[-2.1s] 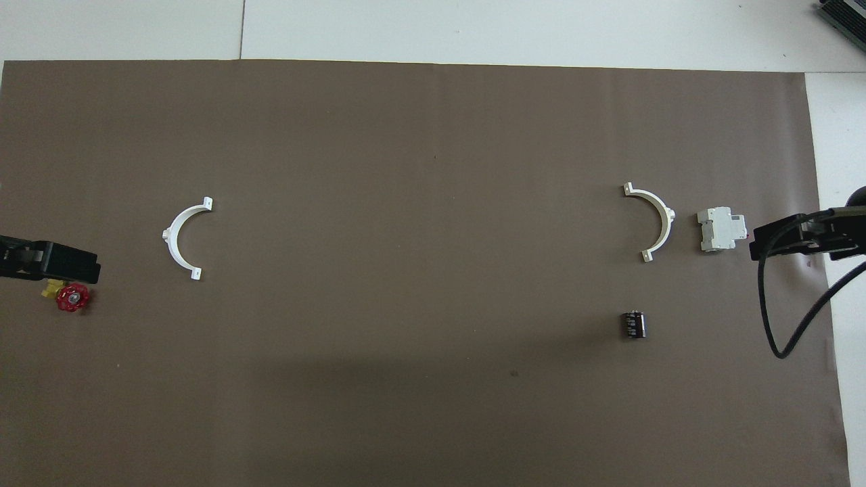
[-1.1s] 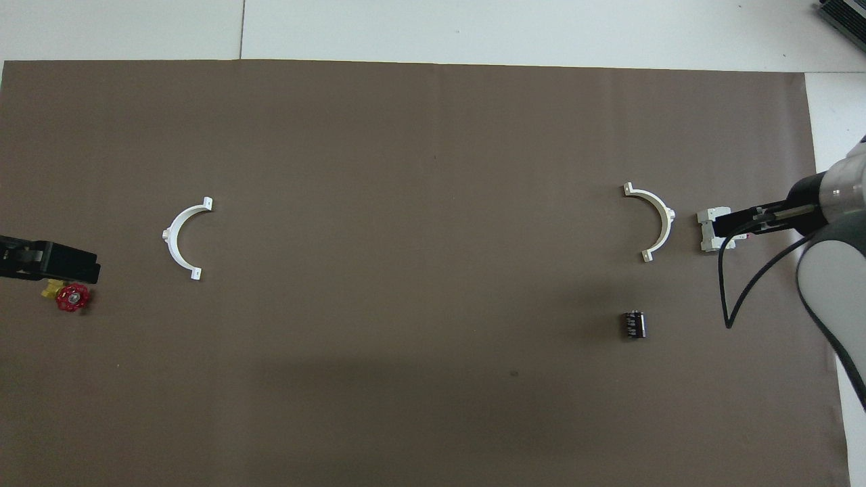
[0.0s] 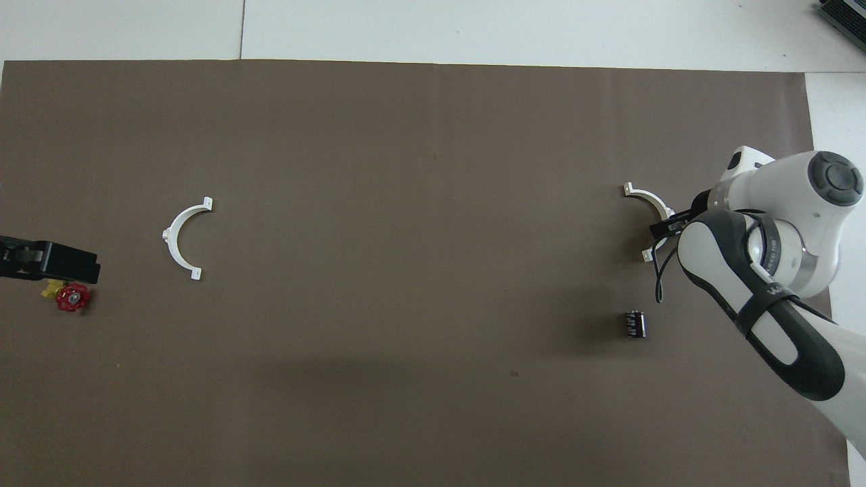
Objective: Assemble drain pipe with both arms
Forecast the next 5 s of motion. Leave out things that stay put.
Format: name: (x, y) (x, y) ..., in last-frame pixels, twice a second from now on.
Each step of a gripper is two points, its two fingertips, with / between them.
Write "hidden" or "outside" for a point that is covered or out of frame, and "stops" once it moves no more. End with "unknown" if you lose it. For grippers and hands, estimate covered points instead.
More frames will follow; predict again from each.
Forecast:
white half-ring pipe clamp: (652, 221) (650, 220) (607, 218) (564, 216) (497, 227) (453, 249) (443, 254) (439, 257) stops
robot's left gripper: (85, 271)/outside (85, 271)/outside (85, 271)/outside (85, 271)/outside (85, 271)/outside (85, 271)/outside (85, 271)/outside (82, 271)/outside (81, 271)/outside (99, 248)/(17, 247) (149, 233)/(82, 236)
robot's right gripper: (689, 215)/(655, 229) (682, 215)/(651, 225) (670, 216)/(661, 219) (622, 203)/(612, 205) (514, 230)/(504, 229) (461, 260)/(451, 258) (465, 255)/(455, 254) (458, 258)/(448, 258) (456, 259)/(446, 259) (467, 261)/(431, 259) (515, 228)/(464, 219)

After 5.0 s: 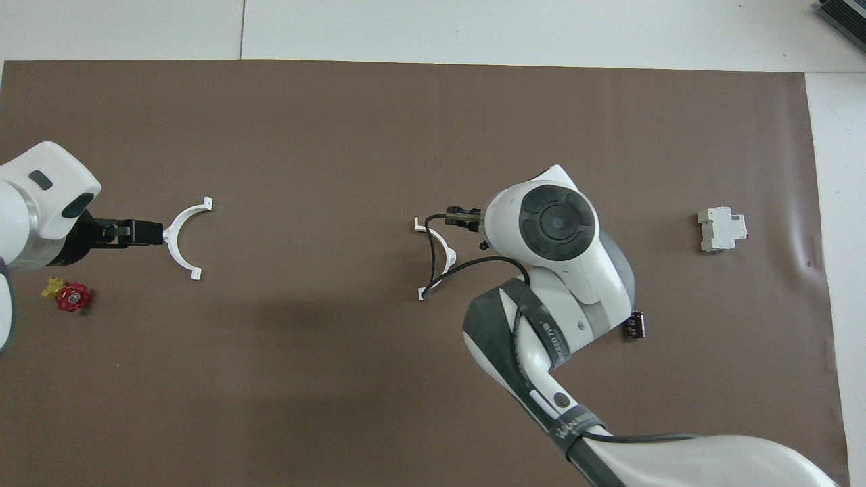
white half-ring pipe clamp: (184, 237) (184, 237) (184, 237) (184, 237) (186, 238) (205, 237) (273, 229) (353, 234) (368, 237) (375, 245) (388, 258)
robot's left gripper: (149, 233)/(83, 236) (167, 221)/(113, 228) (173, 229)/(124, 247) (192, 247)/(148, 266) (188, 248)/(156, 261) (184, 250)/(181, 251) (257, 227)/(254, 229) (341, 246)/(337, 248) (357, 244)/(354, 246) (369, 256)/(366, 258) (382, 272)/(379, 274)
robot's right gripper: (516, 227)/(465, 218) (682, 211)/(623, 203) (776, 259)/(710, 252) (860, 259)/(789, 254) outside/(821, 253) outside/(788, 258) (865, 252)/(785, 251) stops

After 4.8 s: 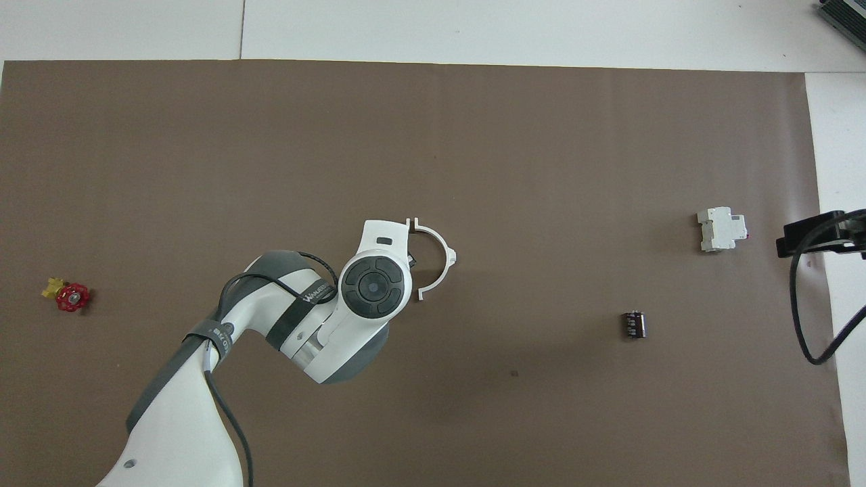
robot's left gripper: (382, 272)/(379, 274) (382, 272)/(379, 274) (383, 270)/(380, 273) (389, 273)/(386, 276) (390, 272)/(387, 274) (390, 272)/(387, 275) (399, 262)/(377, 283) (406, 252)/(372, 284) (373, 236)/(331, 271) (240, 221)/(173, 243) (81, 240)/outside

